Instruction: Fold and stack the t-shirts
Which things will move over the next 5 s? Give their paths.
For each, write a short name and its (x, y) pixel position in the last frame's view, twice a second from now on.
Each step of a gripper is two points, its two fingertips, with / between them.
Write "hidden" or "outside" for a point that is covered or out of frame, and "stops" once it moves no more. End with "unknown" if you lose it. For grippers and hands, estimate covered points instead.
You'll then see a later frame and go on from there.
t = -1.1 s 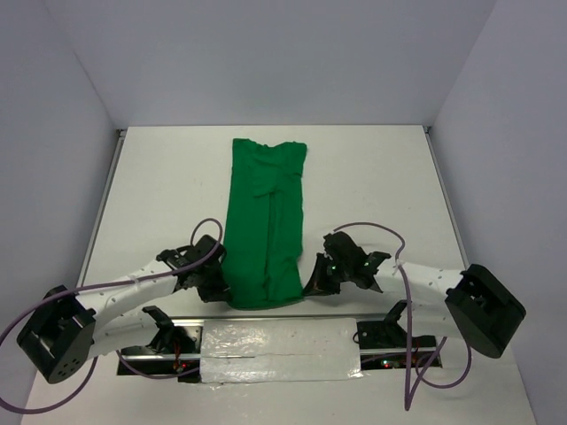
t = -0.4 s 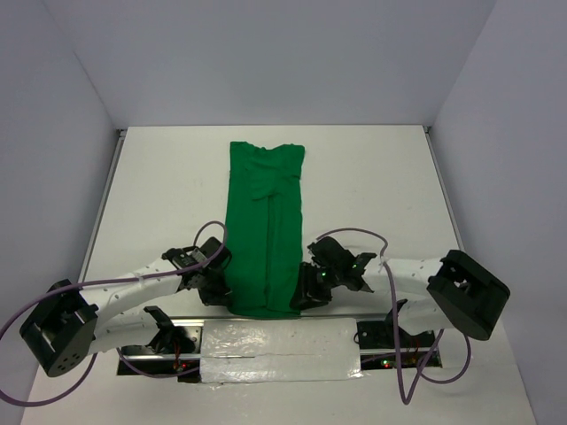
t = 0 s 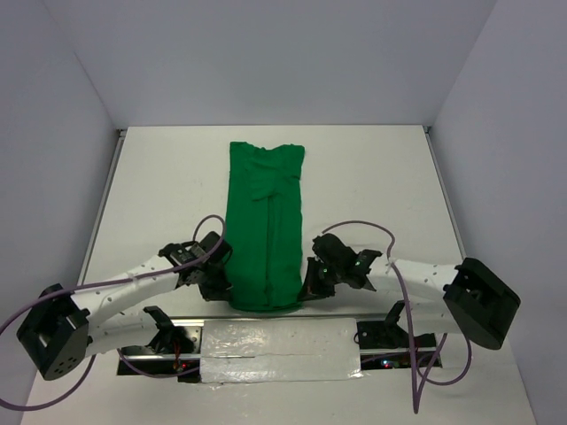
green t-shirt: (264, 228) (265, 210) (264, 200) (264, 197) (264, 197) (264, 197) (264, 197) (264, 198) (262, 205) (264, 211) (263, 201)
robot's left gripper: (231, 297)/(231, 297) (244, 232)/(244, 232) (241, 210)/(241, 210) (240, 199)/(241, 198) (214, 203)/(238, 188) (216, 260)/(236, 246) (227, 250)/(238, 239) (231, 243)/(232, 243) (229, 251)/(229, 251) (229, 239)/(229, 239) (229, 187)/(229, 187)
robot's right gripper: (299, 299)/(299, 299) (290, 244)/(290, 244) (293, 215)/(293, 215) (287, 205)/(291, 207) (288, 199)/(311, 207) (293, 240)/(310, 254) (290, 238)/(301, 252) (293, 247)/(293, 247) (299, 247)/(299, 247) (308, 242)/(308, 242) (300, 190)/(300, 190)

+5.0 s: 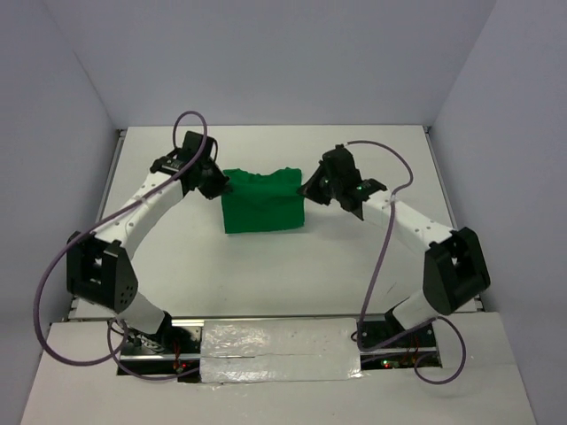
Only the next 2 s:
robot's left gripper: (229, 189)/(229, 189) (231, 177)/(231, 177) (220, 172)/(238, 157) (212, 171)/(232, 157) (214, 187)/(235, 175)
robot's right gripper: (300, 191)/(300, 191) (295, 177)/(295, 177) (288, 152)/(305, 165) (297, 169)/(297, 169) (289, 174)/(289, 174)

